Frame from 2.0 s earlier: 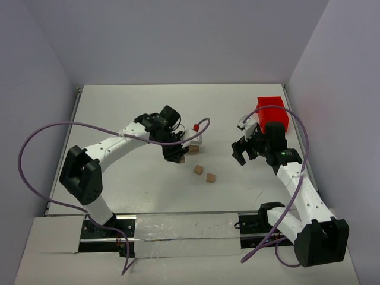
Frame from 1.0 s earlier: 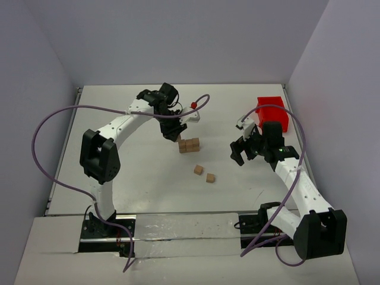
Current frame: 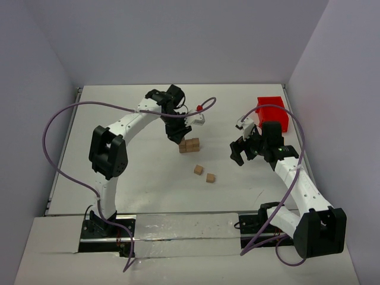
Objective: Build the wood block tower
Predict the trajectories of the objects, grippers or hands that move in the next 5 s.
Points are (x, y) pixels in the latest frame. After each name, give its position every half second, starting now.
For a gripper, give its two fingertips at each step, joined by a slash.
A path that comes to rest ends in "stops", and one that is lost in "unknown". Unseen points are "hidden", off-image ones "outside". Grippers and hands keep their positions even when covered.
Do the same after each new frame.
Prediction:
small wooden cube: (198, 170) (198, 170) (198, 170) (198, 170) (198, 170) (198, 170) (198, 170) (198, 170) hidden (199, 170) (199, 155)
robot's left gripper: (179, 138)/(180, 144) (180, 139)/(180, 144) (180, 140)/(180, 144) (180, 139)/(180, 144) (179, 138)/(180, 145) (179, 132)/(181, 147) (150, 107)/(159, 125) (140, 118)/(152, 133) (139, 116)/(151, 131) (138, 116)/(151, 131) (143, 120)/(154, 134)
robot's right gripper: (231, 156)/(245, 144) (231, 156)/(245, 144) (230, 156)/(244, 144) (230, 157)/(244, 144) (230, 157)/(244, 144) (230, 157)/(243, 145) (213, 165)/(222, 149) (199, 174)/(205, 161) (196, 175)/(200, 166) (198, 173)/(200, 167) (205, 154)/(205, 147)

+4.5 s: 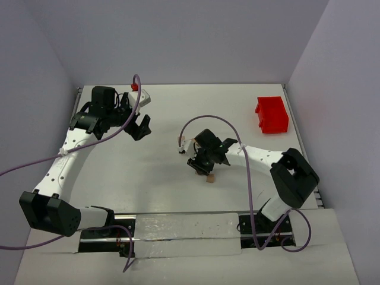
small wooden cube: (199, 170) (199, 153) (198, 136) (195, 136) (193, 138) (192, 139) stops
robot's left gripper: (138, 116)/(151, 131) (143, 120)/(154, 135) (144, 121)/(154, 135) stops
robot's right gripper: (198, 173)/(201, 167) (205, 151)/(205, 144) (199, 136)/(199, 130) (196, 140)/(195, 134) (193, 141)/(192, 135) (192, 142)/(191, 136) (191, 143)/(190, 137) (190, 142)/(189, 136) (189, 142)/(188, 136) (189, 142)/(188, 136) (190, 145)/(188, 134)

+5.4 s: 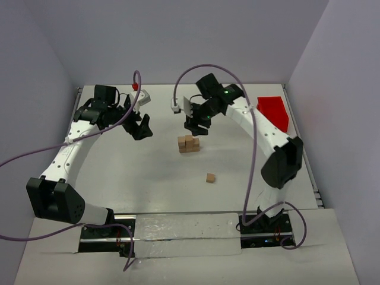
small wooden cube: (210, 178) (210, 178) hidden hidden hidden (210, 138) (206, 137) (201, 136) (197, 137) stops
robot's right gripper: (193, 135)/(193, 122) (214, 172)/(217, 160) (208, 178)/(212, 166) (207, 183)/(209, 173) (209, 181)/(210, 174) (212, 147)/(211, 140) (205, 139)/(204, 132) (201, 140)/(200, 134) (198, 139)/(196, 133) (196, 141)/(195, 135) (196, 143)/(195, 136)

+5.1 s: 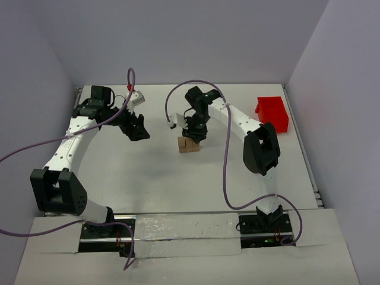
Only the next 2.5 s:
robot's left gripper: (141, 124)/(150, 136) (141, 124)/(150, 136) (140, 124)/(149, 136) (138, 121)/(147, 133) (130, 116)/(143, 127) (117, 137)/(135, 144)
robot's right gripper: (196, 143)/(194, 137) (195, 143)/(194, 137) (196, 146)/(194, 135) (198, 145)/(196, 127) (218, 130)/(227, 110) (234, 144)/(254, 136)

